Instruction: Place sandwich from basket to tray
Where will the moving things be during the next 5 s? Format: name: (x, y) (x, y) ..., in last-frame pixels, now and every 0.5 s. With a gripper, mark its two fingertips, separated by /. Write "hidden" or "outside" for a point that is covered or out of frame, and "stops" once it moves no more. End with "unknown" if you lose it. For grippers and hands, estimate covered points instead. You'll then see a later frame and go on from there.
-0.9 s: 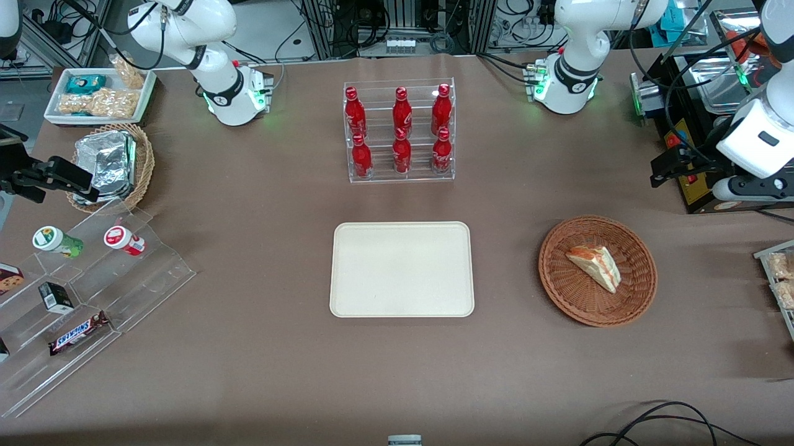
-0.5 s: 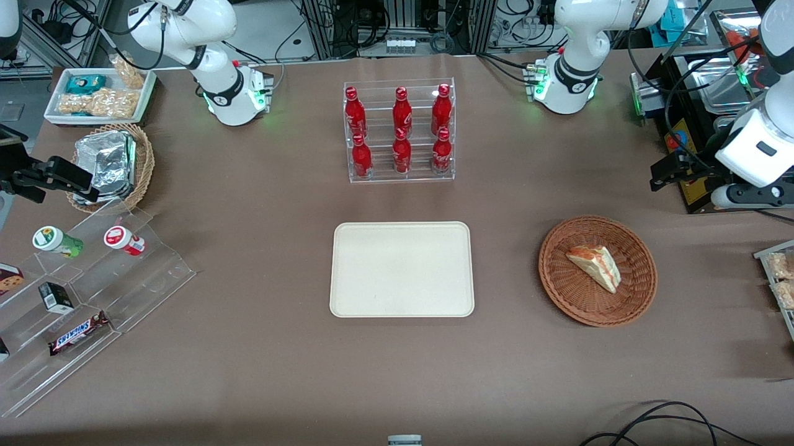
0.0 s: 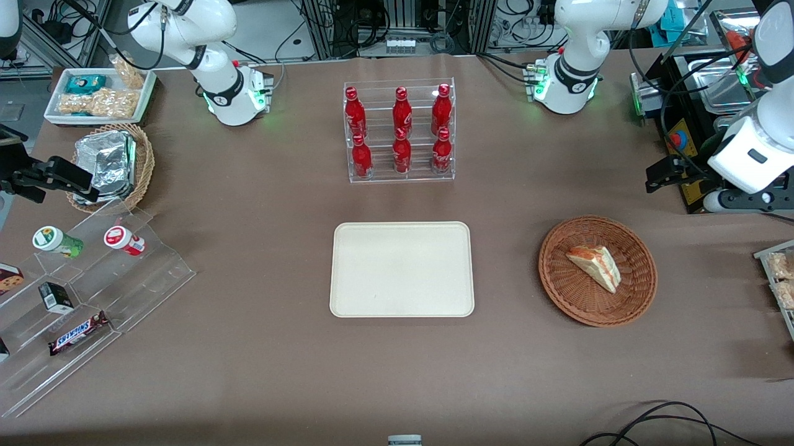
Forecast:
wedge sandwich: (595, 266) (595, 266) (595, 266) (595, 266) (596, 266) (593, 249) (512, 252) (463, 258) (413, 264) (400, 265) (399, 265)
gripper: (649, 189)/(698, 189) (629, 207)/(673, 207) (603, 247)/(638, 238) (596, 270)/(611, 243) (595, 269)/(601, 254) (600, 250)/(604, 243) (506, 247)/(511, 244) (437, 258)/(444, 256) (405, 254)/(411, 253) (390, 257)/(409, 254) (412, 251)/(449, 244)

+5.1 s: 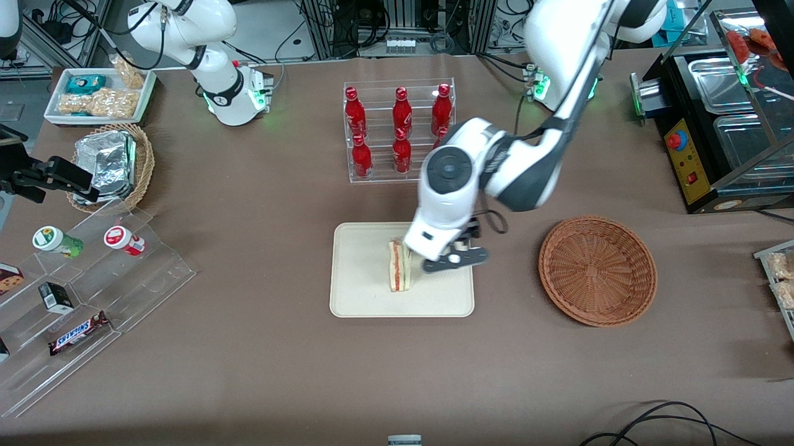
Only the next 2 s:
gripper: (425, 251)/(463, 243) (499, 266)/(536, 252) (561, 251)/(599, 239) (614, 200)/(657, 190) (639, 191)/(686, 188)

